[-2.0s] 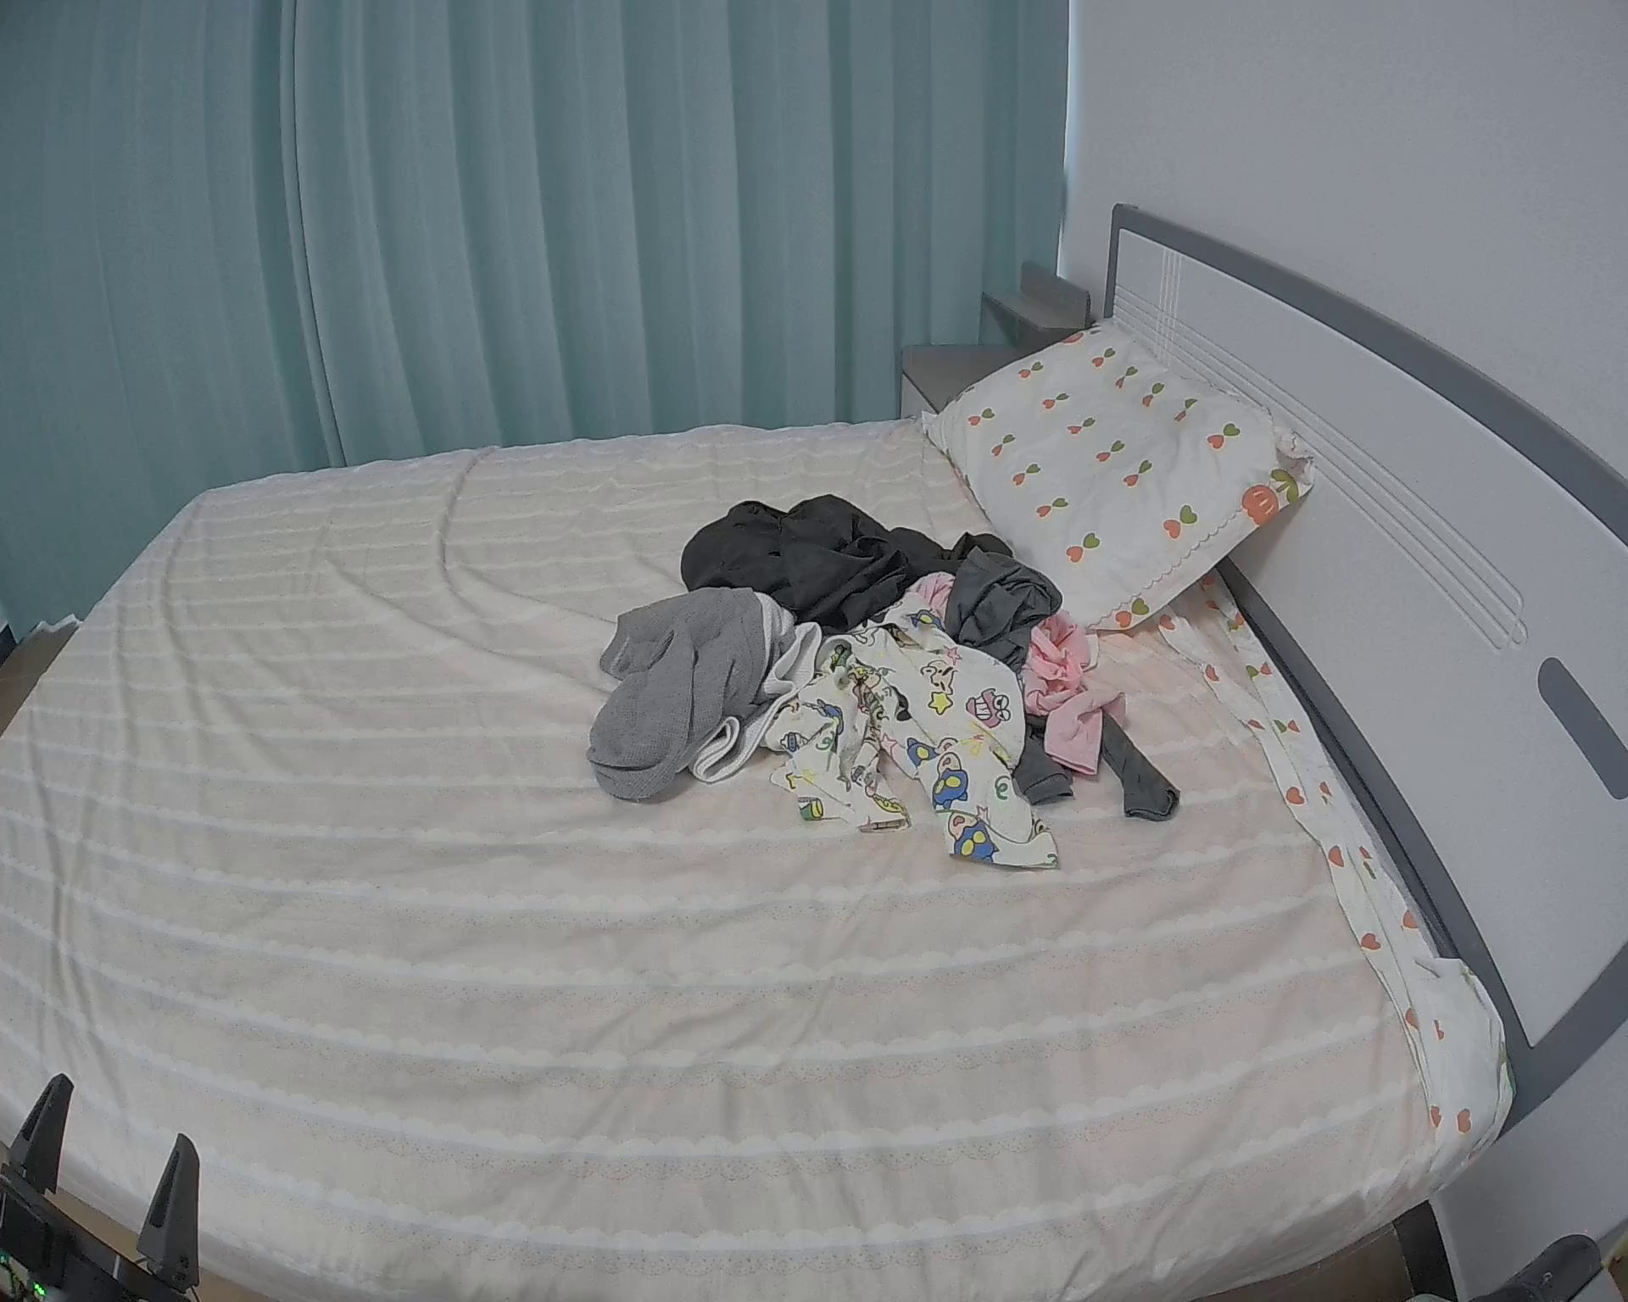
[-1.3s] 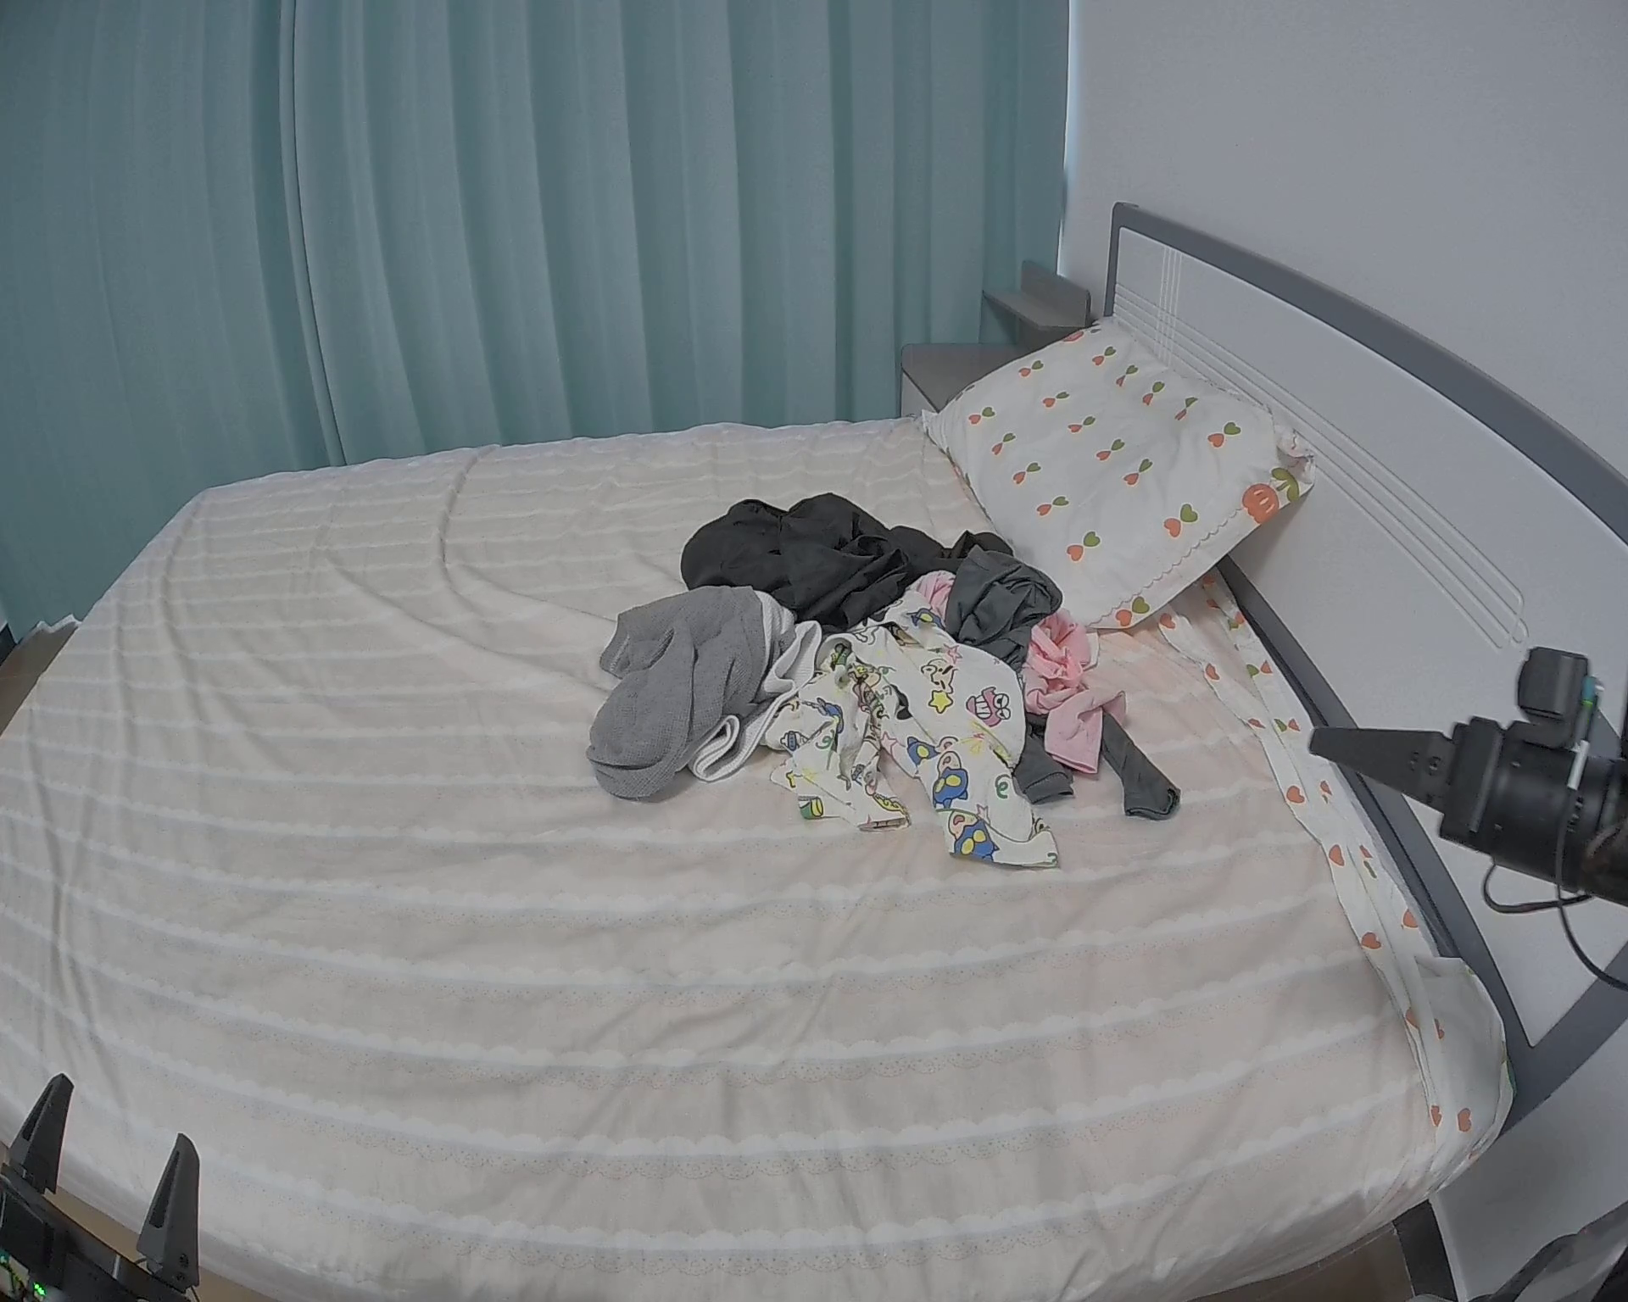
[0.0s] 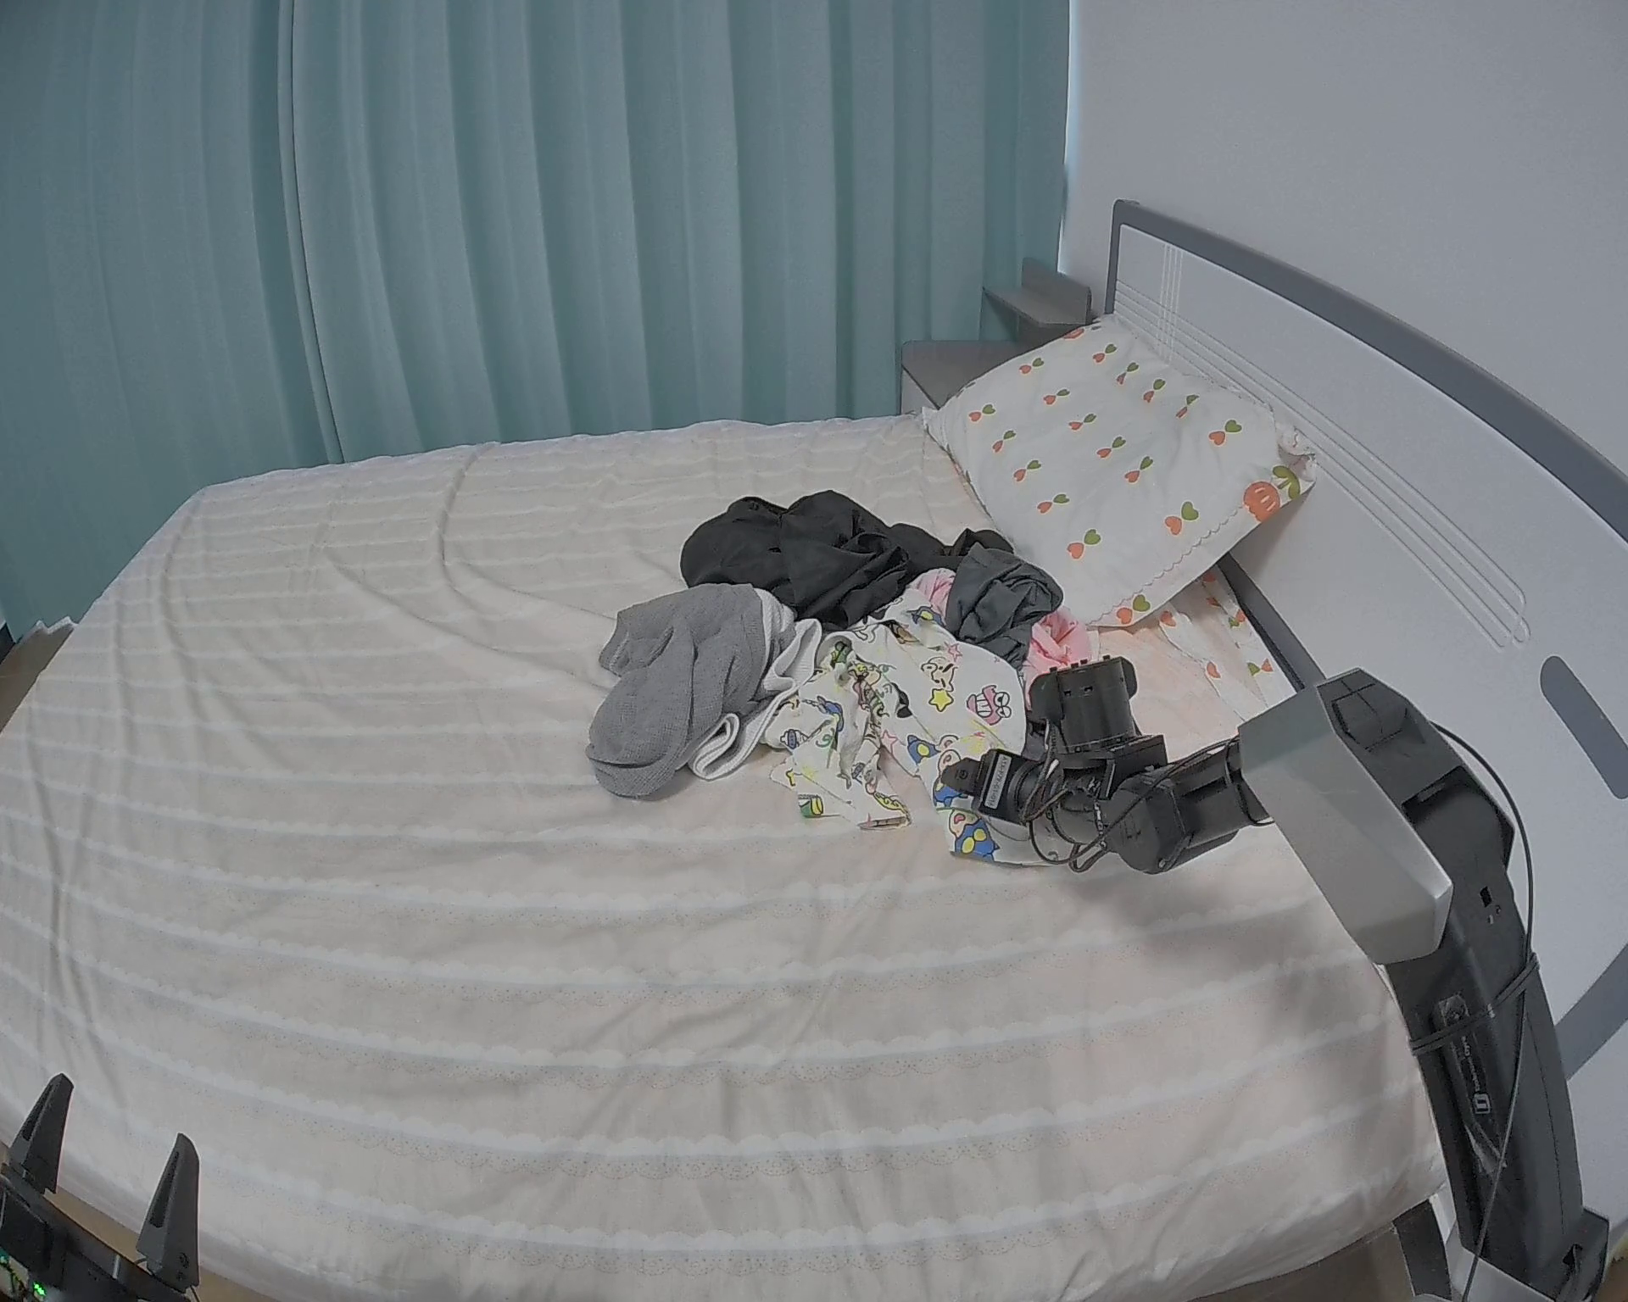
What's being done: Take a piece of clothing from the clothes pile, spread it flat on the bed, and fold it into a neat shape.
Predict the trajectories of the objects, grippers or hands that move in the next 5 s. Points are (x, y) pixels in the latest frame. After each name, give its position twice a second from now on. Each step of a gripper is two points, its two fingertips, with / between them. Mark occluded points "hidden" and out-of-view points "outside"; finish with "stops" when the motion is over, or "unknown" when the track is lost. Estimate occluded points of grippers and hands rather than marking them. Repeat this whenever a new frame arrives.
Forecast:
white cartoon-print pajama shirt: (911, 725) (911, 725) (911, 725) (908, 720) (910, 739) (921, 792) (928, 827) (931, 860) (926, 882) (918, 827) (910, 771)
robot's left gripper: (71, 1082)/(185, 1140) (71, 1082)/(185, 1140) (71, 1082)/(185, 1140) (71, 1082)/(185, 1140) (71, 1082)/(185, 1140) (71, 1082)/(185, 1140) (71, 1082)/(185, 1140) (77, 1082)/(195, 1148) (67, 985)/(173, 1082) (306, 884)/(418, 977) (579, 922)/(690, 993)
robot's right gripper: (952, 776)/(1044, 806) (963, 852)/(1057, 870) (975, 838)/(1047, 853) (994, 781)/(1001, 783) (1002, 849)/(1008, 850) (1037, 1006)/(1043, 1006) (1053, 1060)/(1060, 1058) (1041, 992)/(1047, 987) (1040, 902)/(1045, 897) (1015, 795)/(1021, 791) (965, 579)/(971, 579)

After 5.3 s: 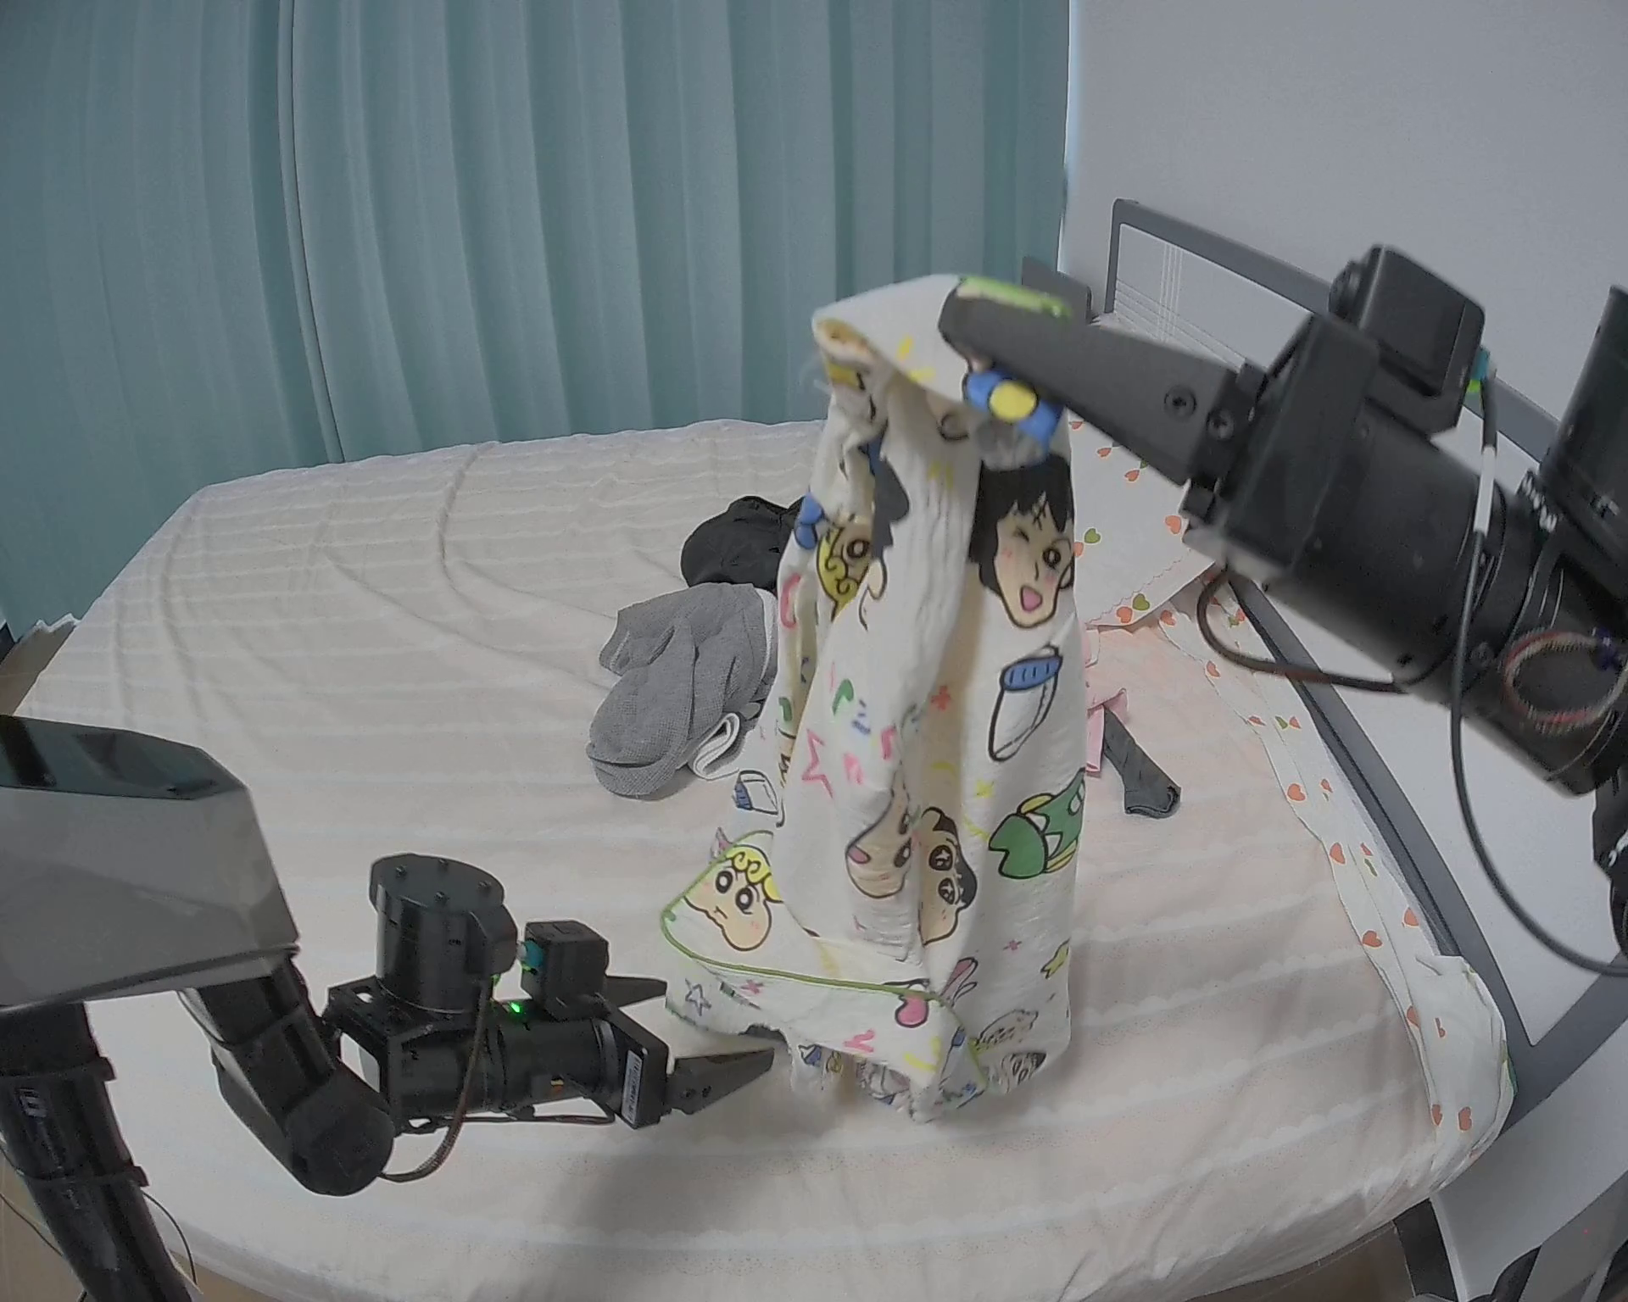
white cartoon-print pajama shirt: (906, 737) (898, 806) (897, 840) (896, 856) (901, 868) (918, 887) (937, 884) (939, 818) (940, 751) (935, 739) (924, 764)
robot's left gripper: (671, 1003)/(773, 1066) (733, 1054)/(839, 1111) (664, 1092)/(768, 1162) (706, 1028)/(820, 1082) (755, 976)/(880, 998) (777, 1050)/(782, 1051) (692, 1010)/(698, 1010) (573, 815)/(578, 813) (551, 639)/(556, 636) (516, 642)/(522, 640) (534, 720)/(540, 718)
robot's right gripper: (952, 262)/(956, 270) (932, 374)/(937, 380) (953, 409)/(958, 414) (942, 451)/(947, 456) (944, 462)/(950, 467) (989, 487)/(994, 492) (1085, 622)/(1090, 625) (1212, 661)/(1216, 664) (1278, 485)/(1281, 488) (1315, 463)/(1319, 467) (1307, 533)/(1310, 536)

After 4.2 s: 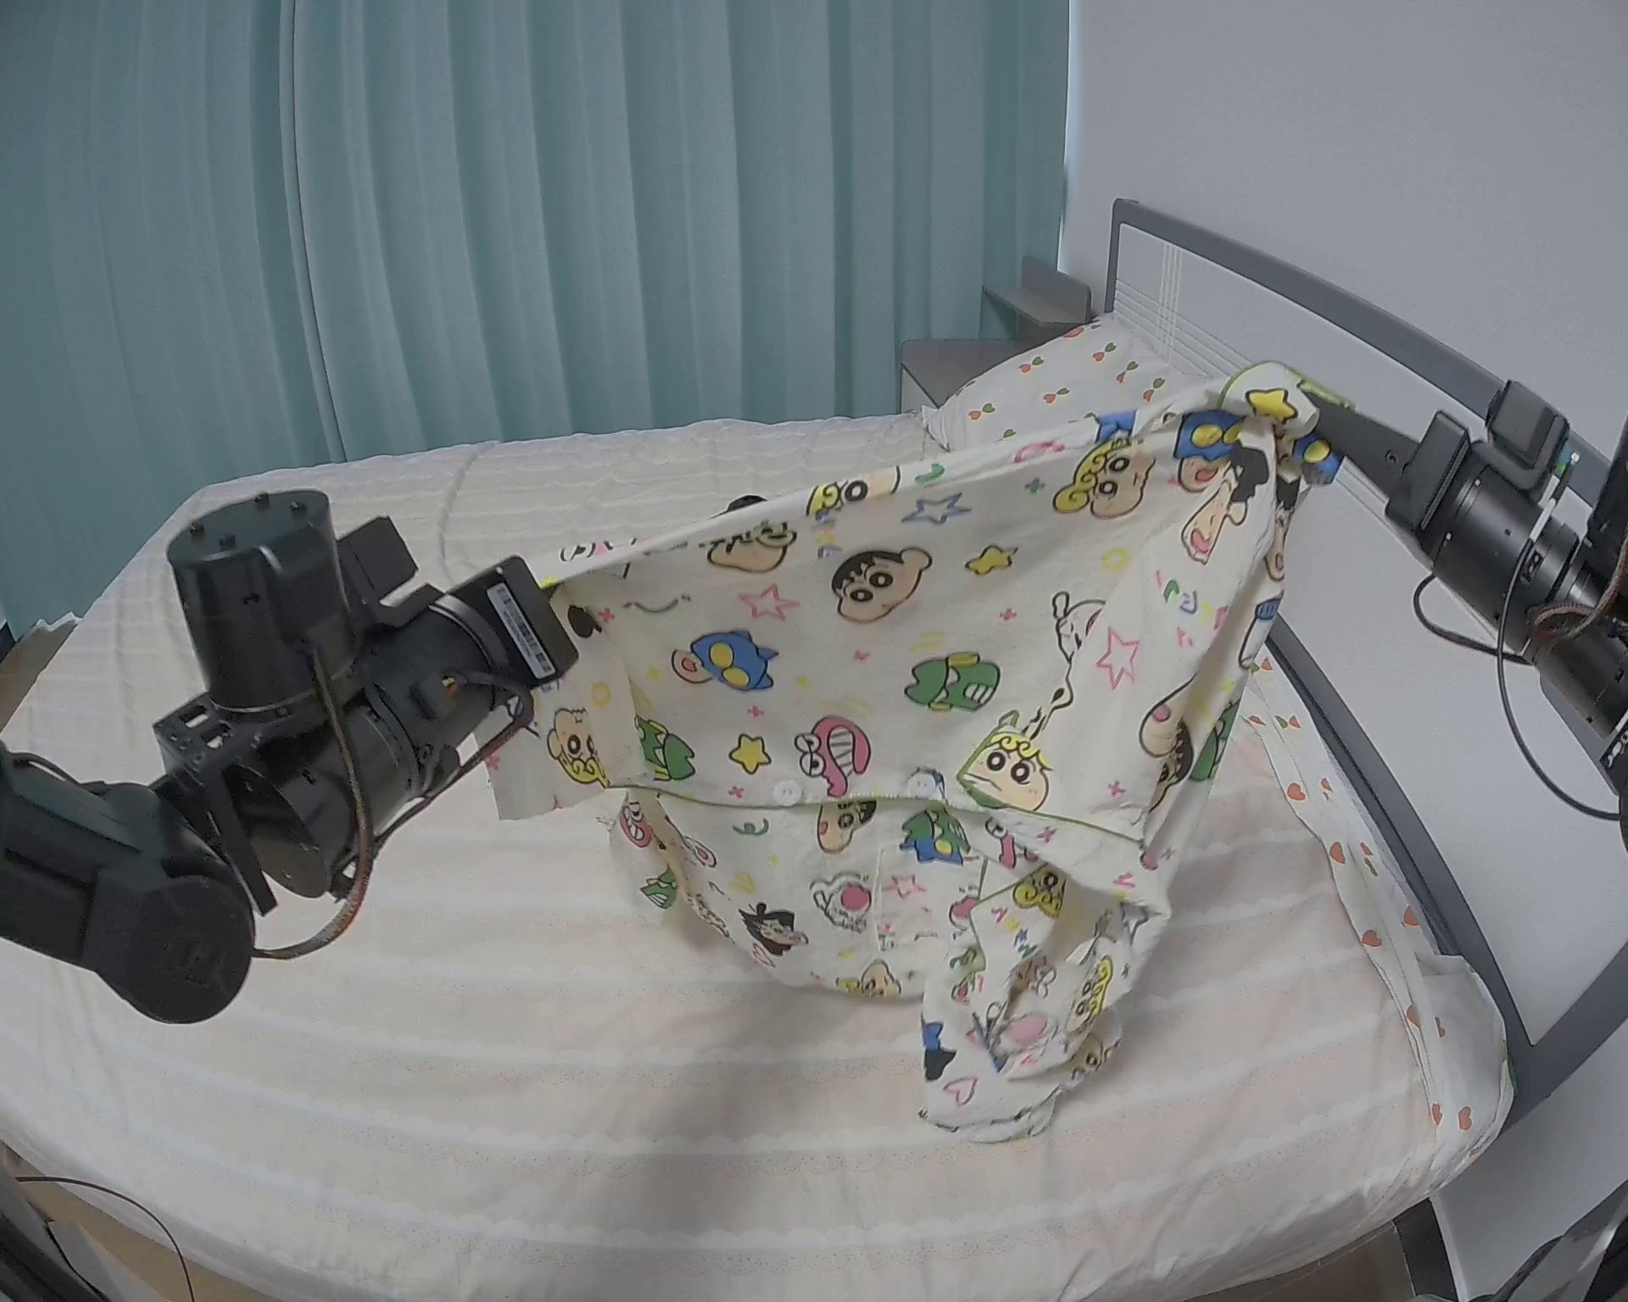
white cartoon-print pajama shirt: (941, 725) (930, 749) (919, 774) (906, 794) (882, 798) (847, 803) (819, 802) (808, 803) (801, 806) (794, 809) (789, 817)
robot's left gripper: (528, 571)/(534, 568) (525, 696)/(531, 694) (538, 729)/(544, 728) (476, 714)/(482, 712) (433, 699)/(438, 697) (385, 677)/(390, 675) (363, 667)/(368, 665) (345, 662)/(350, 659) (342, 671)/(347, 668) (344, 673)/(349, 670) (348, 694)/(353, 691)
robot's right gripper: (1312, 381)/(1316, 386) (1306, 525)/(1309, 528) (1308, 538)/(1312, 541) (1303, 548)/(1306, 551) (1286, 550)/(1289, 553) (1250, 544)/(1253, 547) (1209, 534)/(1213, 536) (1185, 531)/(1189, 533) (1179, 537)/(1183, 539) (1175, 539)/(1179, 541) (1181, 561)/(1186, 563)

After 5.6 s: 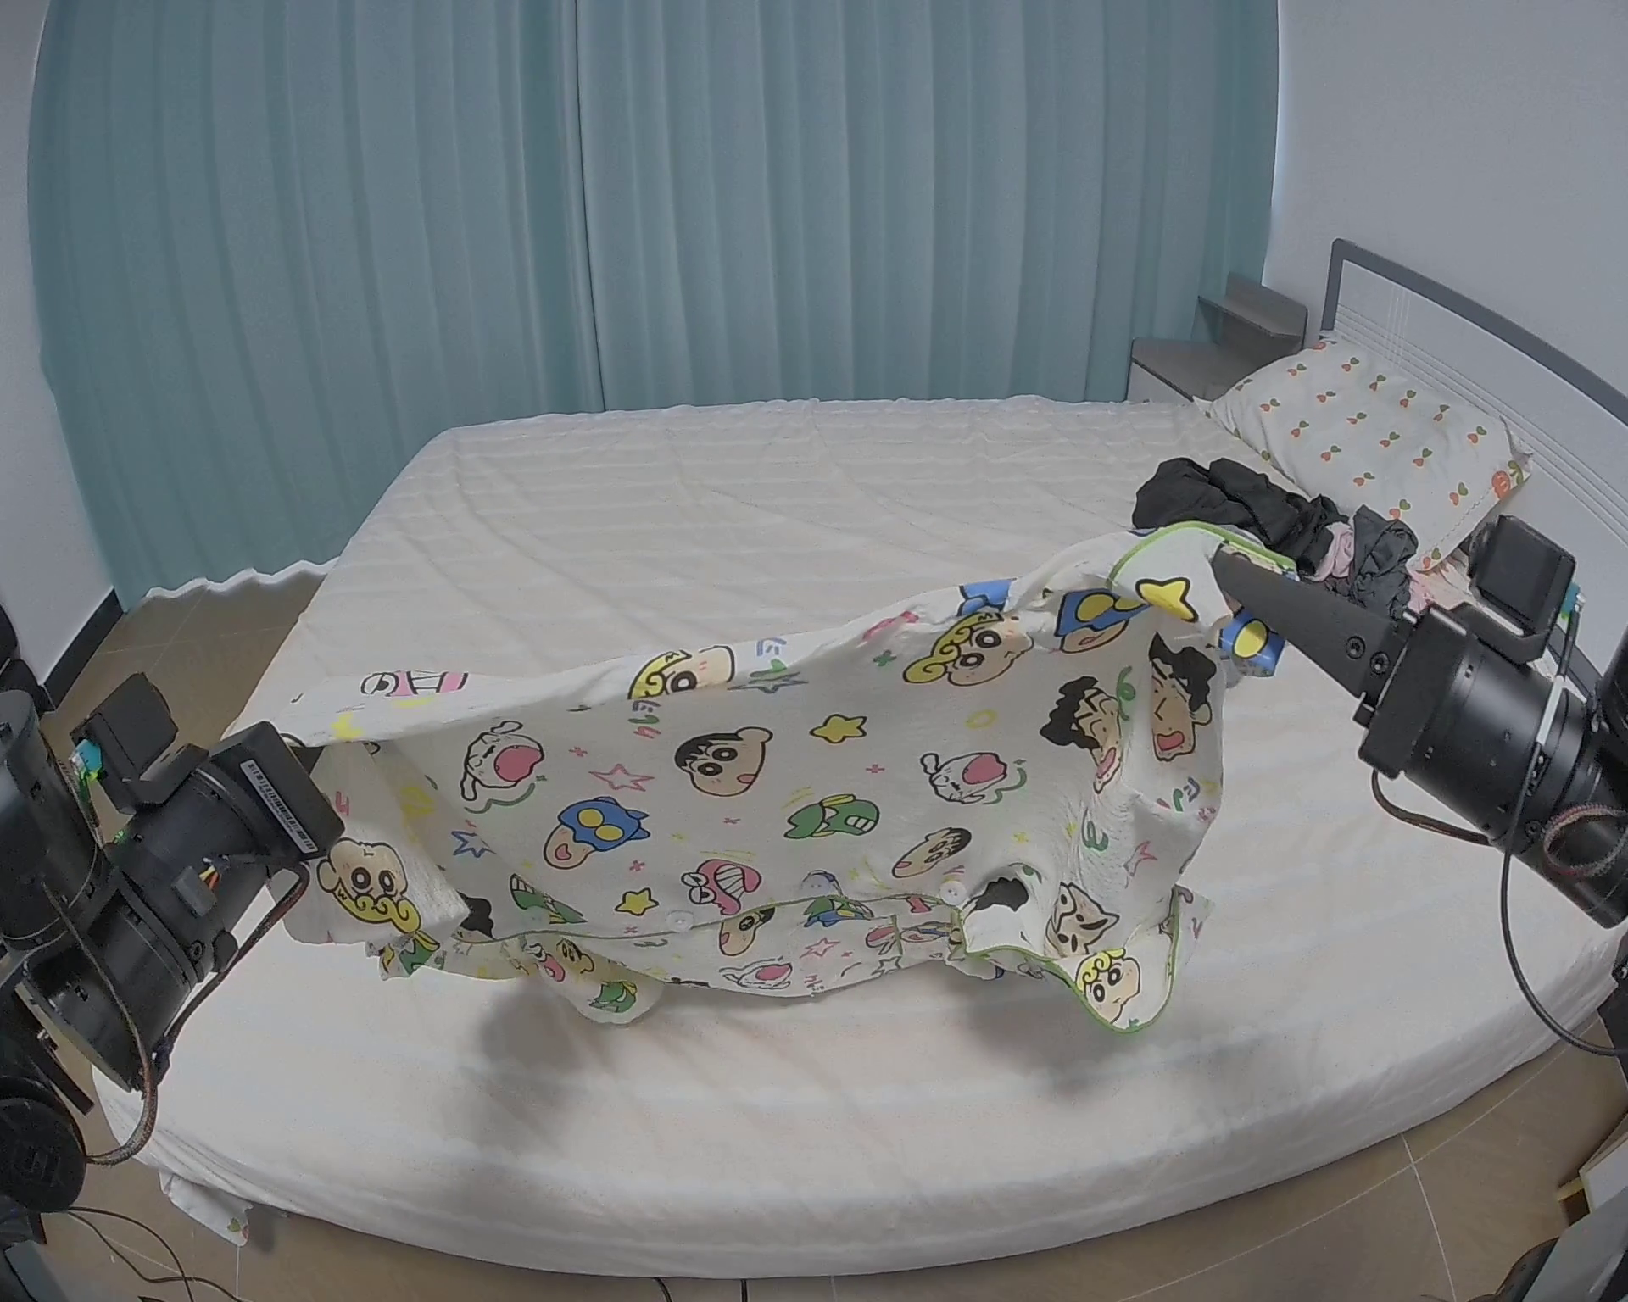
white cartoon-print pajama shirt: (794, 799) (821, 849) (842, 891) (857, 960) (878, 1019) (878, 1029) (878, 1039) (873, 985) (870, 948) stops
robot's left gripper: (326, 698)/(331, 695) (287, 703)/(292, 701) (289, 705)/(294, 703) (343, 873)/(349, 873) (324, 852)/(327, 851) (298, 850)/(300, 849) (326, 924)/(329, 924) (391, 859)/(396, 858) (465, 770)/(470, 768) (509, 739)/(515, 737) (573, 742)/(578, 740)
robot's right gripper: (1229, 563)/(1233, 564) (1357, 560)/(1357, 561) (1415, 496)/(1413, 498) (1389, 761)/(1386, 757) (1576, 702)/(1565, 700) outside (1501, 690)/(1494, 690) (1376, 616)/(1375, 619) (1304, 556)/(1306, 560) (1219, 532)/(1223, 535) (1139, 553)/(1143, 555)

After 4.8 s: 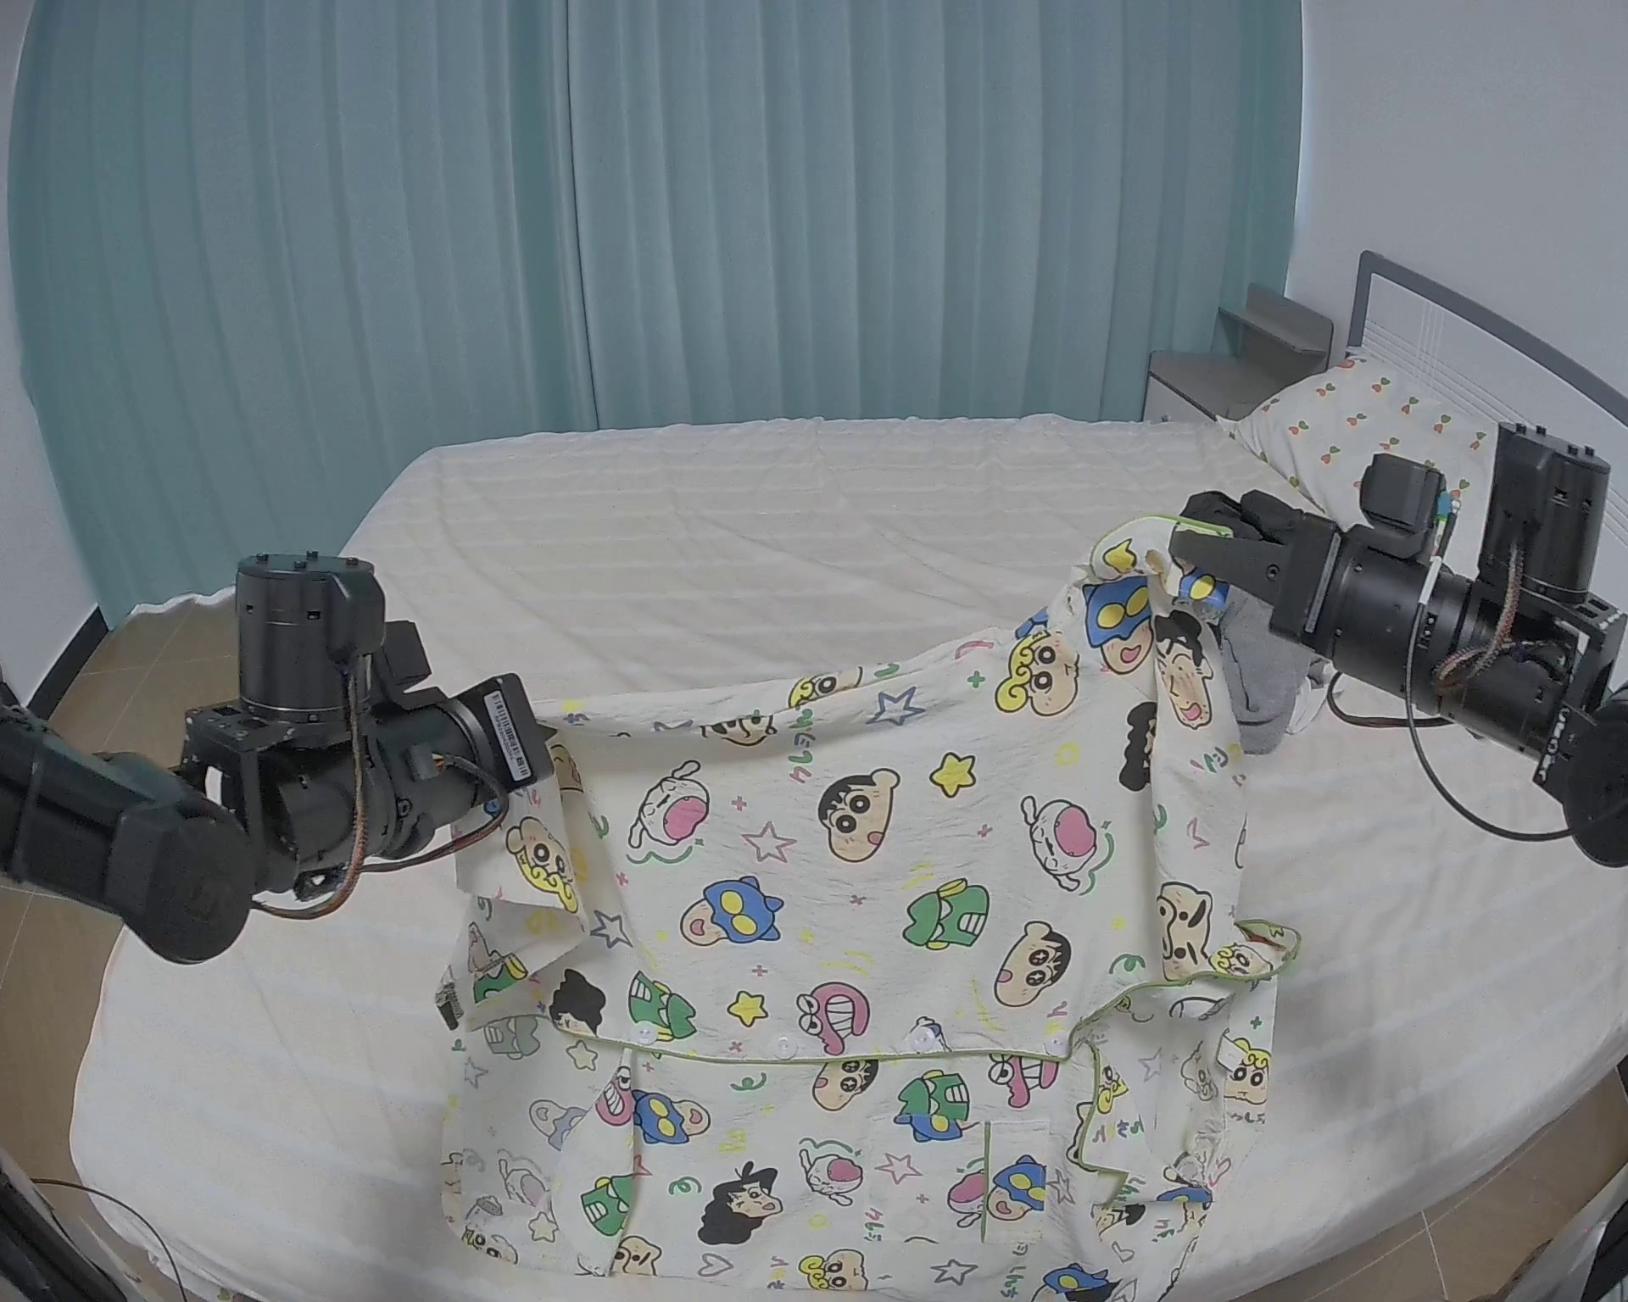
white cartoon-print pajama shirt: (865, 951) (856, 966) (848, 981) (841, 999) (839, 1017) stops
robot's left gripper: (549, 729)/(554, 727) (585, 745)/(590, 743) (599, 753)/(603, 751) (562, 786)/(633, 755) (510, 790)/(594, 745) (467, 783)/(546, 729) (461, 862)/(532, 780) (475, 917)/(515, 814) (477, 941)/(519, 841) stops
robot's right gripper: (1167, 544)/(1171, 547) (1098, 571)/(1103, 573) (1063, 624)/(1068, 626) (1000, 660)/(1046, 681) (1003, 640)/(1072, 690) (1072, 780)/(1143, 822) (1146, 908)/(1218, 925) (1106, 984)/(1180, 983) (1095, 955)/(1167, 975) (1116, 970)/(1130, 973) (1168, 944)/(1171, 945)

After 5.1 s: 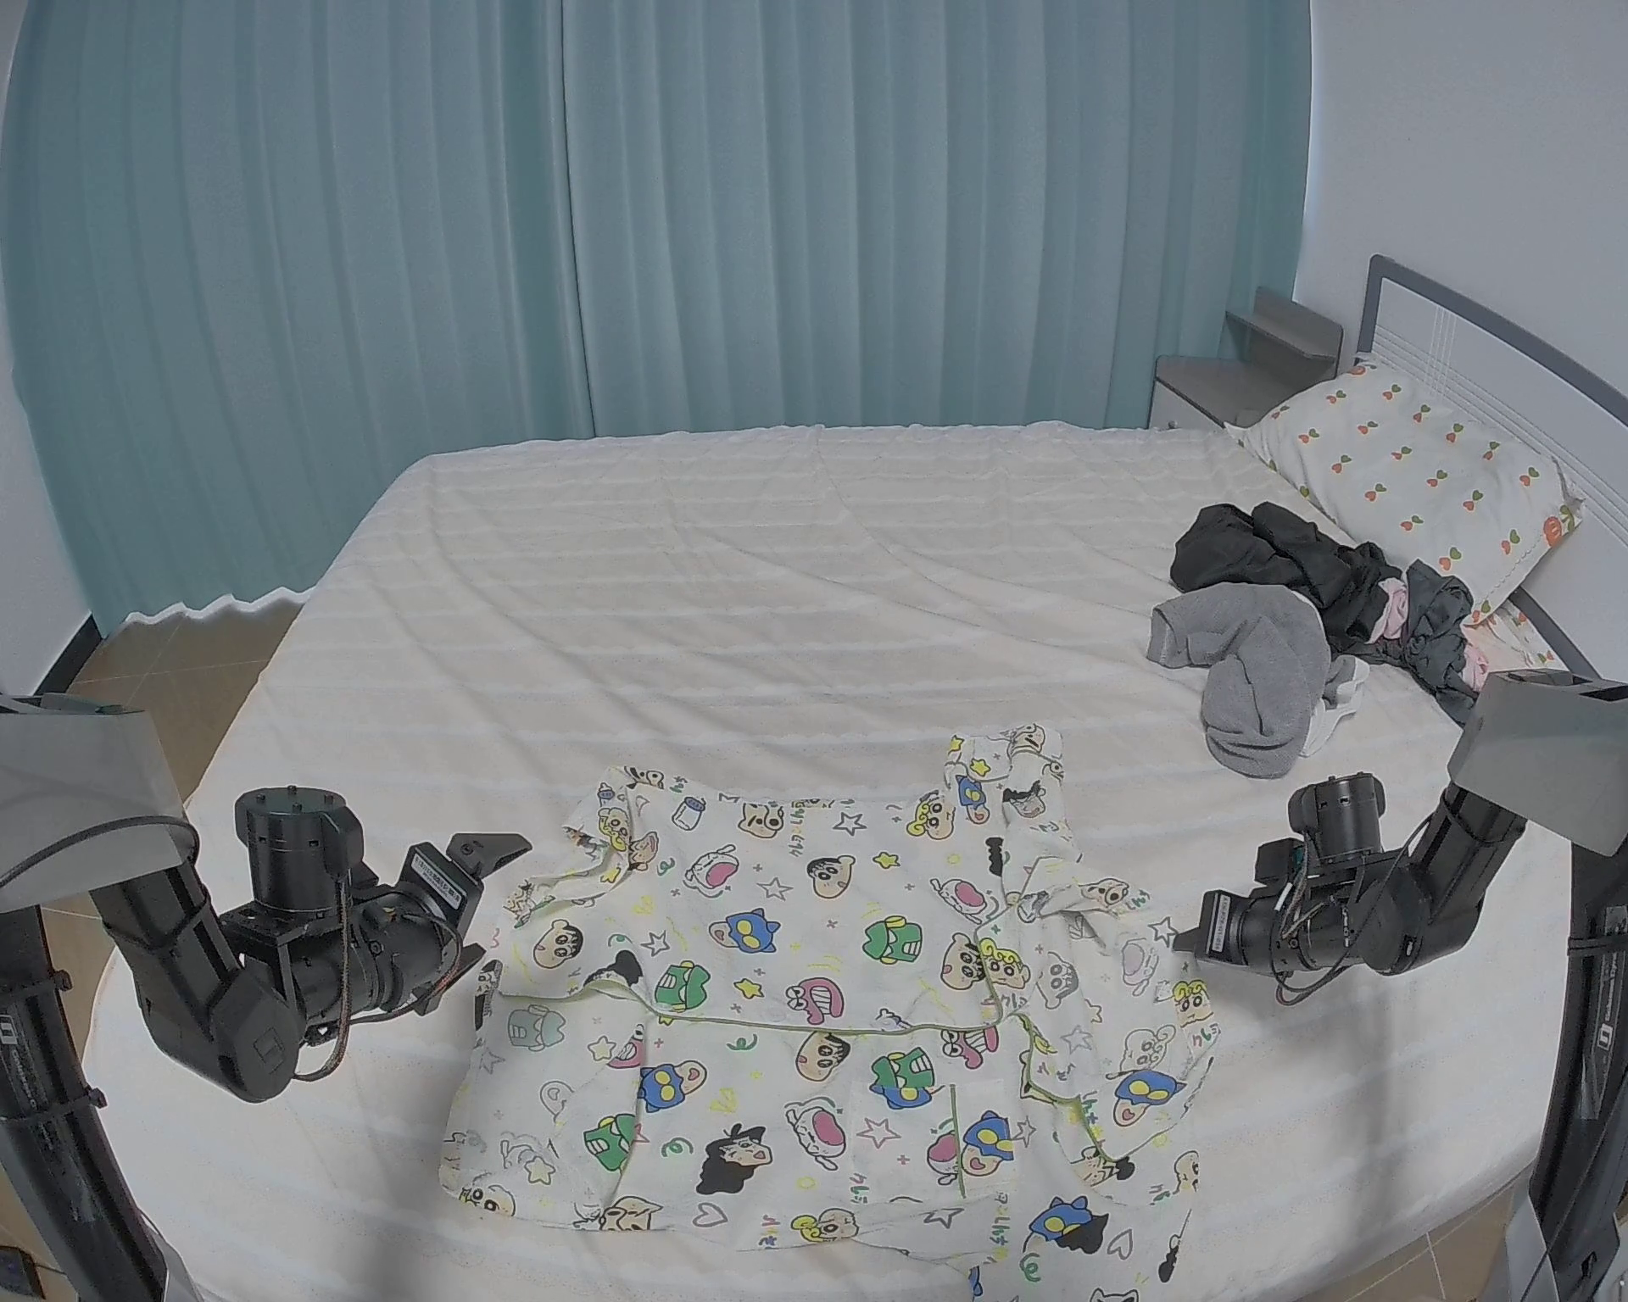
white cartoon-print pajama shirt: (845, 1020) (857, 1017) (872, 1017) (875, 1017) (878, 1017) (878, 1017) (878, 1017) (877, 1017) stops
robot's left gripper: (479, 948)/(522, 849) (476, 952)/(521, 855) (483, 961)/(530, 866) (493, 1000)/(556, 918) (546, 1114)/(637, 1056) (568, 1149)/(667, 1101) (557, 1156)/(668, 1123) (583, 1136)/(625, 1123) (543, 1078)/(548, 1076) (487, 962)/(490, 960) (486, 967)/(507, 954)
robot's right gripper: (1183, 939)/(1187, 940) (1234, 928)/(1238, 929) (1264, 915)/(1268, 916) (1256, 904)/(1296, 914) (1224, 909)/(1308, 929) (1210, 906)/(1295, 924) (1206, 907)/(1291, 924) stops

